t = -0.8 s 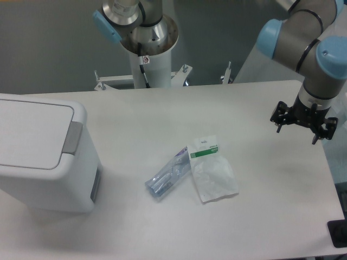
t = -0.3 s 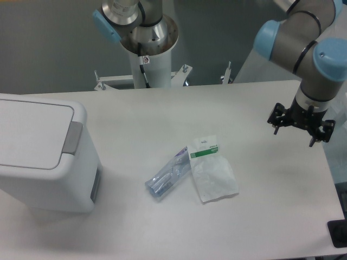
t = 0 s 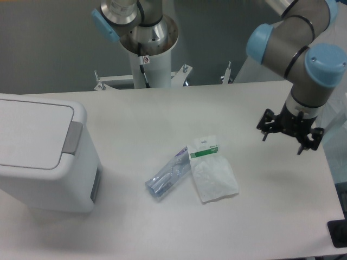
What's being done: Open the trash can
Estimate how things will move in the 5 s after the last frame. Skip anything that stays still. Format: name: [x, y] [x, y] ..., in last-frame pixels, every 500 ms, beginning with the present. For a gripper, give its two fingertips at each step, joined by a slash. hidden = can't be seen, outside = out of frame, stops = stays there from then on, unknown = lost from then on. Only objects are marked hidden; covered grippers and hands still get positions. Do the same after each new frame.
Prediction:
gripper: [302, 149]/[270, 137] [262, 162]/[229, 153] [232, 172]/[198, 163] [215, 169]/[180, 160] [197, 160]/[159, 153] [140, 153]/[98, 142] [121, 147]/[80, 135] [113, 155]/[72, 142] [113, 153]/[73, 142] [117, 153]/[78, 143] [117, 153]/[78, 143]

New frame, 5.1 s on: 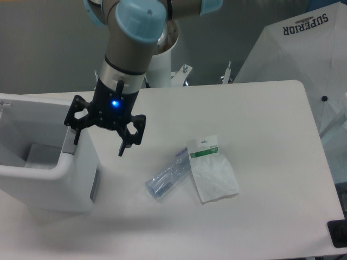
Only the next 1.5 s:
gripper: [117, 153]/[77, 142] [163, 153]/[120, 143] [244, 166]/[204, 162] [270, 167]/[235, 158]

